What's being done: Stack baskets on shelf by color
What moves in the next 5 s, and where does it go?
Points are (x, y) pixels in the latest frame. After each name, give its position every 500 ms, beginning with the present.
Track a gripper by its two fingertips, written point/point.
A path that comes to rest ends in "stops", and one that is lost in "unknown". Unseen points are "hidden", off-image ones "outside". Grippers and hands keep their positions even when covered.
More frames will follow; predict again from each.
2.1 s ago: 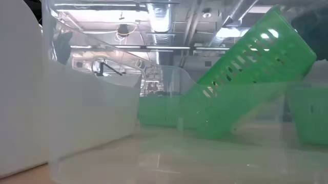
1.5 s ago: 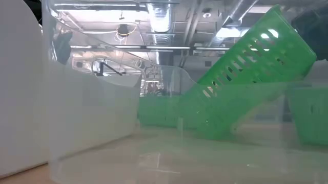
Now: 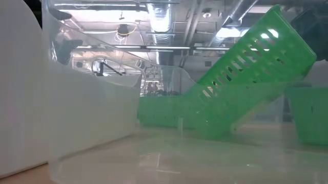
green slotted plastic basket: (247, 74) (247, 74) (247, 74) (247, 74) (247, 74) (247, 74) (247, 74) (247, 74) (247, 74) (219, 78) (200, 81)
green slotted plastic basket: (310, 116) (310, 116) (310, 116) (310, 116) (310, 116) (310, 116) (310, 116) (310, 116) (310, 116) (296, 115) (287, 115)
white plastic basket: (317, 84) (316, 82) (310, 79) hidden hidden hidden hidden hidden hidden hidden hidden
robot's left gripper: (81, 41)/(71, 17) (85, 53)/(85, 31) (85, 55)/(86, 35) (85, 49)/(85, 28) (81, 2)/outside (87, 1)/outside (87, 6)/outside (88, 11)/outside (87, 12)/outside (87, 13)/outside (88, 11)/outside
robot's right gripper: (278, 46)/(270, 53) (274, 43)/(267, 52) (272, 42)/(268, 53) outside (264, 2)/(263, 12) outside outside outside outside outside outside

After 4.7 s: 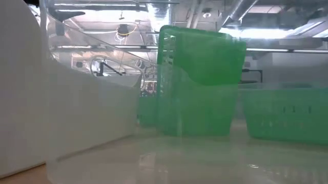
white plastic basket: hidden hidden hidden (165, 61) (165, 74) (165, 79) (164, 93) (164, 101) (164, 101) (164, 100) (163, 98)
robot's left gripper: (87, 13)/outside (88, 10)/outside (88, 10)/outside (88, 10)/outside (87, 13)/outside (87, 15)/outside (87, 15)/outside (85, 17)/outside (85, 18)/outside (85, 18)/outside (84, 20)/(85, 1)
robot's right gripper: outside outside (177, 12)/(177, 12) (159, 56)/(159, 56) (155, 67)/(155, 66) (158, 70)/(157, 69) (156, 69)/(152, 66) (163, 44)/(167, 45) (171, 71)/(180, 74) (169, 81)/(180, 85) (165, 93)/(175, 97)

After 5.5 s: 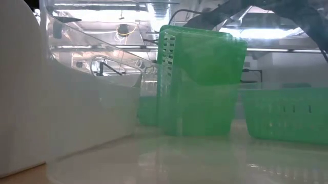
white plastic basket: (163, 96) (151, 75) (151, 74) (151, 73) (154, 73) (147, 78) (138, 82) (132, 86) (124, 94) (118, 100) (118, 100)
robot's right gripper: (162, 94)/(163, 95) (154, 82)/(155, 82) (155, 81)/(156, 82) (154, 79)/(154, 79) (157, 70)/(157, 70) (160, 80)/(160, 80) (153, 87)/(153, 88) (151, 87)/(155, 88) (141, 68)/(148, 72) (159, 79)/(163, 79) (148, 77)/(151, 78)

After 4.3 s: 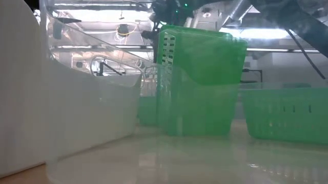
robot's right gripper: (155, 68)/(161, 70) (155, 80)/(158, 80) (145, 61)/(148, 62) (143, 83)/(145, 84) (151, 88)/(152, 88) (142, 81)/(142, 81) (149, 89)/(149, 89) (149, 77)/(150, 77) (160, 76)/(160, 76) (161, 78)/(161, 78) (158, 78)/(159, 78)

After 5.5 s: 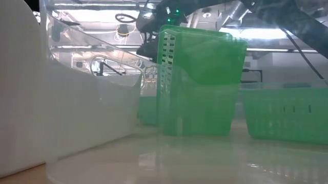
small clear plastic bin: hidden hidden hidden hidden (243, 110) (241, 109) (238, 108) (235, 102) (218, 71) (164, 43) (149, 65)
robot's right gripper: (157, 83)/(158, 83) (160, 73)/(160, 73) (209, 51)/(213, 52) (263, 86)/(279, 86) (243, 82)/(261, 91) (233, 72)/(243, 75) (233, 105)/(237, 103) (241, 105)/(241, 105) (225, 61)/(226, 61) (158, 47)/(158, 47) (148, 70)/(148, 70)

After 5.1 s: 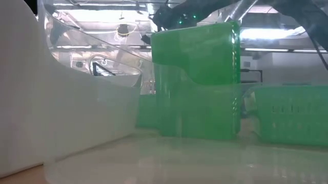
small clear plastic bin: (146, 69) (145, 72) (144, 72) (143, 73) (142, 74) (136, 79) (133, 84) (132, 83) stops
robot's left gripper: (82, 28)/(85, 11) (82, 29)/(86, 11) (82, 29)/(86, 11) (82, 29)/(86, 11) (82, 29)/(86, 11) (81, 30)/(85, 12) (79, 31)/(84, 14) (79, 32)/(84, 15) (79, 32)/(84, 15) (79, 32)/(84, 15) (75, 45)/(82, 29)
robot's right gripper: (150, 73)/(150, 73) (150, 76)/(150, 76) (151, 78)/(151, 79) (153, 80)/(156, 81) (147, 63)/(154, 67) (142, 55)/(146, 58) (138, 62)/(142, 64) (134, 65)/(138, 66) (138, 55)/(141, 58) (169, 69)/(172, 70) (156, 75)/(159, 77)

